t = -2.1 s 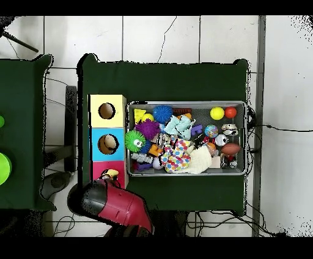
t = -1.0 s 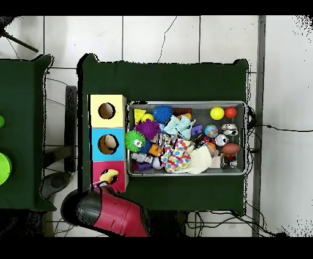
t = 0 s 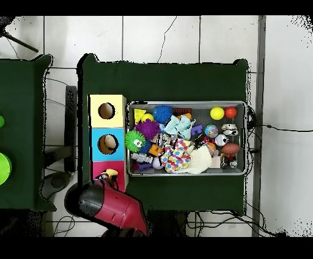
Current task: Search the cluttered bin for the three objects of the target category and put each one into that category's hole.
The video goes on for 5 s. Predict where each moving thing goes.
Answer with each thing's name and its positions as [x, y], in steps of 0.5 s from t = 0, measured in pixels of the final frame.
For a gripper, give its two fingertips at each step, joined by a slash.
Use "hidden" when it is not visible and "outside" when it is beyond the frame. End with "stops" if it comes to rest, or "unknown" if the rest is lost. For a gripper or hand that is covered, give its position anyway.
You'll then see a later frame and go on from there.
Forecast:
gripper: [114, 183]/[114, 183] [114, 183]/[114, 183] [114, 183]/[114, 183] [112, 189]/[112, 189] [109, 196]/[109, 196] [112, 189]/[112, 189] [113, 188]/[113, 188] [112, 187]/[112, 187] [109, 182]/[109, 182] [105, 171]/[105, 171] [115, 158]/[115, 158]

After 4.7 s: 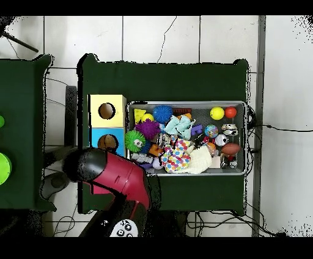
gripper: [107, 165]/[107, 165] [119, 155]/[119, 155] [119, 154]/[119, 154] [117, 155]/[117, 155] [108, 162]/[108, 162] [118, 177]/[118, 177] [133, 184]/[133, 184] [121, 194]/[121, 194] [110, 203]/[110, 203] [110, 199]/[110, 199] [108, 190]/[108, 190]

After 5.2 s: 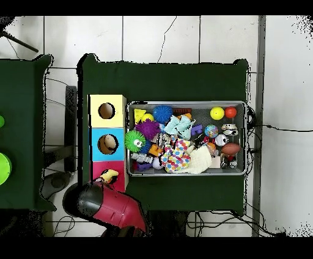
gripper: [108, 188]/[108, 188] [108, 188]/[108, 188] [108, 188]/[108, 188] [108, 185]/[108, 185] [107, 182]/[107, 182] [111, 181]/[111, 181] [118, 173]/[118, 173] [119, 172]/[119, 172] [120, 173]/[120, 173] [115, 179]/[115, 179] [111, 179]/[111, 179]

